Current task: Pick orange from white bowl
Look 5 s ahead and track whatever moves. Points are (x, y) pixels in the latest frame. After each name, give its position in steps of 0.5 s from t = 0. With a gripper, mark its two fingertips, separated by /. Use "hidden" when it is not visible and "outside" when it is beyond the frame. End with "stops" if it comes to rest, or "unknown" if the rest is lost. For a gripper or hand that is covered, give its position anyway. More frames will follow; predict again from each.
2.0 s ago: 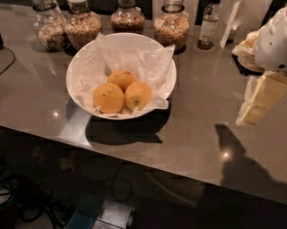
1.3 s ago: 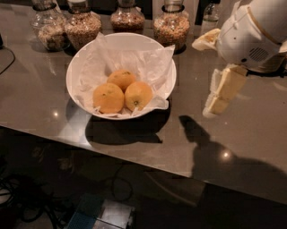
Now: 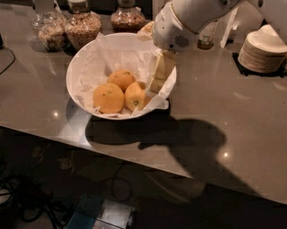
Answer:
robot gripper: (149, 94)/(138, 35) (142, 95)/(140, 38) (132, 97)/(142, 41) (129, 102)/(148, 45) (130, 117)/(158, 55) (124, 102)/(153, 39) (124, 85)/(147, 9) (125, 87)/(146, 15) (130, 90)/(148, 24) (134, 92)/(151, 34) (134, 92)/(150, 41)

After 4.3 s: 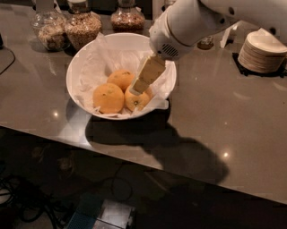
robot gripper: (134, 92)/(151, 31) (134, 92)/(150, 39) (133, 94)/(147, 46) (131, 96)/(142, 53) (130, 99)/(136, 60) (129, 102)/(136, 62) (128, 104)/(136, 64) (128, 108)/(136, 69) (130, 108)/(140, 72) (131, 112)/(141, 77) (131, 114)/(142, 80)

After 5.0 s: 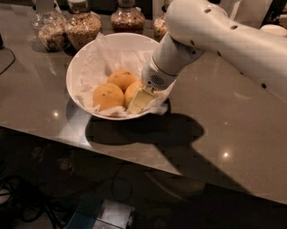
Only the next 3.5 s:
orange: (139, 96) (139, 95) (139, 94) (140, 76) (153, 59) (180, 53) (199, 51) (197, 50)
robot gripper: (131, 114)/(142, 80) (131, 113)/(143, 81) (131, 111)/(143, 80) (130, 95)/(143, 61) (140, 81)/(156, 40) (164, 80)/(182, 29) (180, 83)/(199, 23) (178, 85)/(196, 21)

